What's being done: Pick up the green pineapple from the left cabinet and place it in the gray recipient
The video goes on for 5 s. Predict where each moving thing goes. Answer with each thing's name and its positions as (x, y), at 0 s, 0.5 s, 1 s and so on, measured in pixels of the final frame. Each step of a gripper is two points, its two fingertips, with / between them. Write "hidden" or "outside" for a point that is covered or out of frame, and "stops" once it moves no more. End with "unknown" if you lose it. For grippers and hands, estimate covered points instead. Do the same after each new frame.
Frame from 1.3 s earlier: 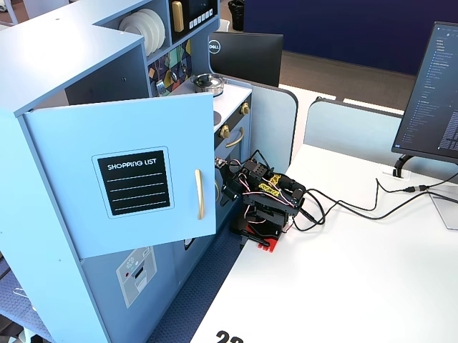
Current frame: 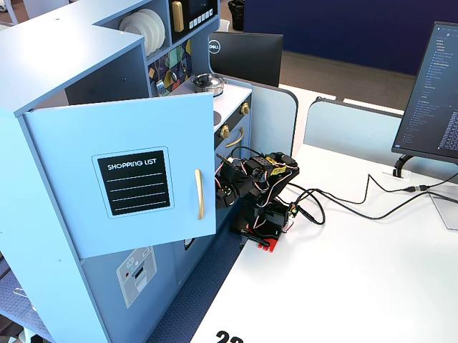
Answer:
black gripper: (205, 212)/(208, 214) (182, 189)/(185, 194) (166, 177)/(174, 195) (158, 176)/(166, 196) (149, 175)/(158, 195) (141, 177)/(150, 196) (138, 183)/(143, 194) (148, 173)/(152, 183) (183, 147)/(182, 156) (186, 132)/(182, 143) (179, 121)/(173, 135)

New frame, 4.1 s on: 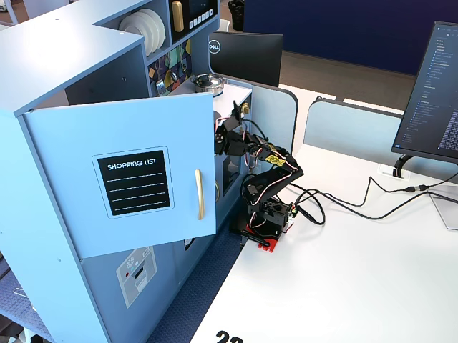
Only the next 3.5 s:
black gripper: (191, 141)/(189, 150) (185, 130)/(180, 141) (178, 119)/(172, 133) (181, 112)/(174, 127) (199, 152)/(198, 159) (214, 202)/(216, 203) (220, 207)/(222, 208) (220, 206)/(222, 207)

